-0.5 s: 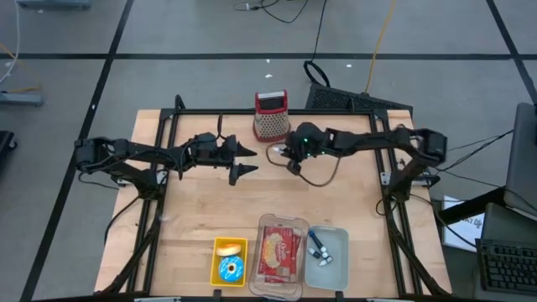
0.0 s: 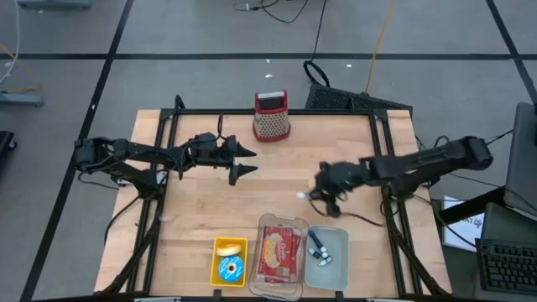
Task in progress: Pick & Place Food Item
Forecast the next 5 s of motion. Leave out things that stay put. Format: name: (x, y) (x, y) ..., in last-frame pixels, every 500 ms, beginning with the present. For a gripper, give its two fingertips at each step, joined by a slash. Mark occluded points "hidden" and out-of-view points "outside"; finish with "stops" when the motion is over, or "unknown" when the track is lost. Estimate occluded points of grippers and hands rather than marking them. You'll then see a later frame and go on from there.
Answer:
black marker with white cap: (309, 195) (317, 216) (326, 236) (332, 252) stops
robot's left gripper: (256, 155)/(258, 168) (256, 155)/(258, 168) (256, 155)/(258, 168) (256, 155)/(258, 167) (244, 144)/(245, 158) (212, 148)/(212, 163) (208, 152)/(209, 167) (202, 155)/(202, 170) (210, 159)/(209, 174) (211, 160)/(211, 174) (207, 149)/(212, 163)
robot's right gripper: (307, 196)/(307, 193) (334, 238)/(333, 236) (335, 246)/(332, 242) (336, 250)/(332, 242) (341, 231)/(335, 220) (334, 187)/(335, 176) (337, 167)/(337, 157) (342, 160)/(343, 151) (340, 159)/(342, 150) stops

